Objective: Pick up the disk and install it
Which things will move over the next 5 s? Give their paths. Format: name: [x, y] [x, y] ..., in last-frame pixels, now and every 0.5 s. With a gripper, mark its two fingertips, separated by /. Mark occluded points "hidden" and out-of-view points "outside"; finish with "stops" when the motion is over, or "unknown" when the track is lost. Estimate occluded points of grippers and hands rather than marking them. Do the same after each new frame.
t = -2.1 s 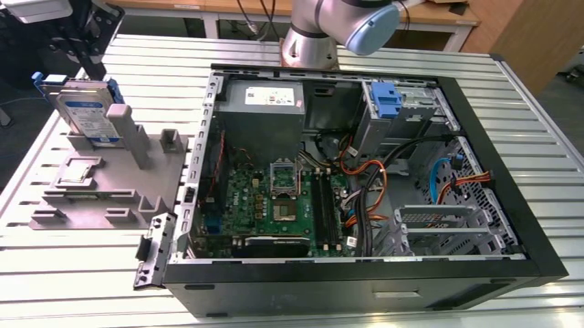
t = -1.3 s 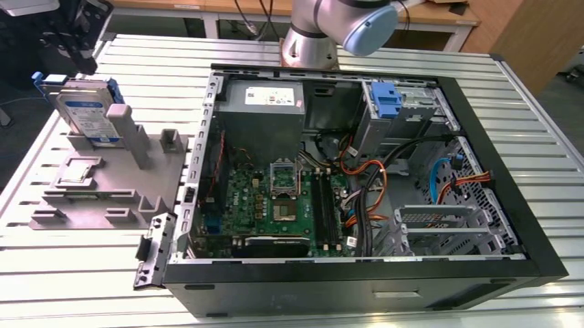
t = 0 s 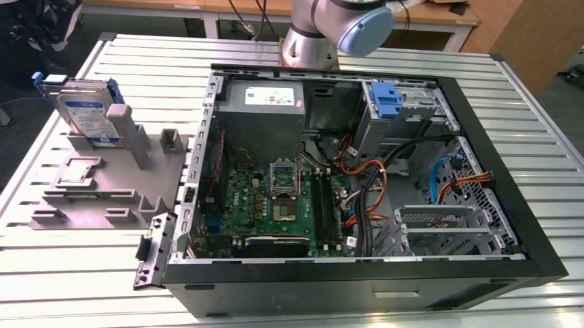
gripper: [67, 65]/[67, 65] [59, 63]/[59, 63] [52, 61]/[52, 61] stops

